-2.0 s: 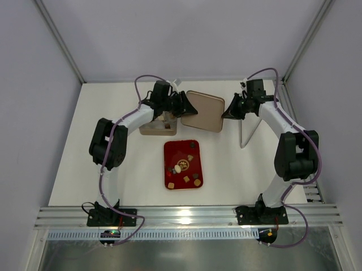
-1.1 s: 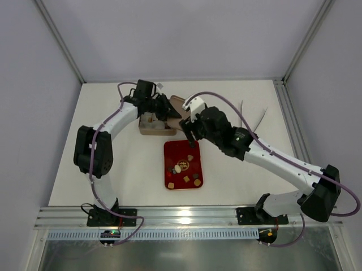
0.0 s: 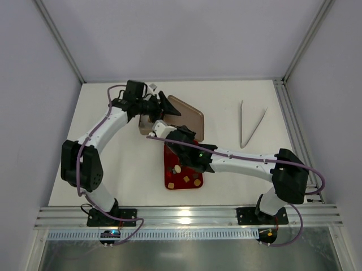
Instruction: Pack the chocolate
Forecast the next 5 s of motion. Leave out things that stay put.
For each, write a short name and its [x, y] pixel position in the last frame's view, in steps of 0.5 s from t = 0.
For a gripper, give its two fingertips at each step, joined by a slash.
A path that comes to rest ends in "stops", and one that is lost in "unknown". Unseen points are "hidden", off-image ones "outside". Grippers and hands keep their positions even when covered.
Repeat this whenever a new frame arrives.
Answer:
tan tin lid: [184, 118] [185, 117] [176, 97] [165, 92] [155, 100] [156, 106] [156, 110] [158, 111] [159, 112] [161, 112] [162, 113]
robot's left gripper: [173, 123]/[180, 114] [160, 104]/[170, 91] [128, 88]/[139, 74] [121, 101]/[135, 90] [125, 111]/[140, 102] [128, 116]/[143, 107] [132, 118]/[146, 110] [136, 121]/[150, 112] [140, 121]/[153, 112] [142, 121]/[155, 113] [143, 119]/[156, 111]
robot's right gripper: [183, 127]/[184, 126] [185, 126]/[186, 125] [182, 99]/[183, 98] [166, 99]/[166, 99] [162, 97]/[162, 98] [163, 105]/[163, 106] [163, 109]/[163, 110] [164, 109]/[164, 110] [167, 109]/[167, 111] [171, 111]/[172, 113] [176, 112]/[176, 115]

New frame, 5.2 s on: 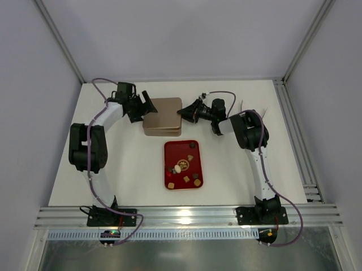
robot's left gripper: [144, 120]/[157, 112] [144, 120]/[158, 112] [146, 119]/[160, 113] [146, 120]/[162, 116] [146, 119]/[162, 116] [146, 120]/[162, 116] [143, 120]/[160, 116] [141, 104]/[159, 99] [138, 106]/[156, 101] [132, 112]/[151, 108] [132, 112]/[151, 108]
robot's right gripper: [178, 113]/[178, 115] [182, 114]/[182, 116] [183, 116]/[184, 120] [182, 118]/[186, 123] [181, 120]/[184, 123] [180, 120]/[184, 122] [180, 114]/[186, 117] [182, 103]/[189, 106] [191, 101]/[199, 104] [206, 113]/[216, 114] [187, 94]/[196, 97]

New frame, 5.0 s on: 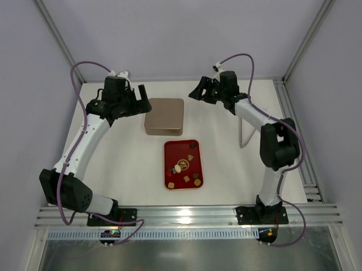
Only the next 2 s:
robot's left gripper: [132, 112]/[151, 108] [139, 116]/[156, 112] [141, 113]/[158, 109] [140, 113]/[157, 110] [139, 108]/[156, 104]
robot's right gripper: [190, 96]/[200, 99] [181, 101]/[189, 105] [177, 105]/[184, 109] [177, 104]/[183, 108] [181, 100]/[189, 103]

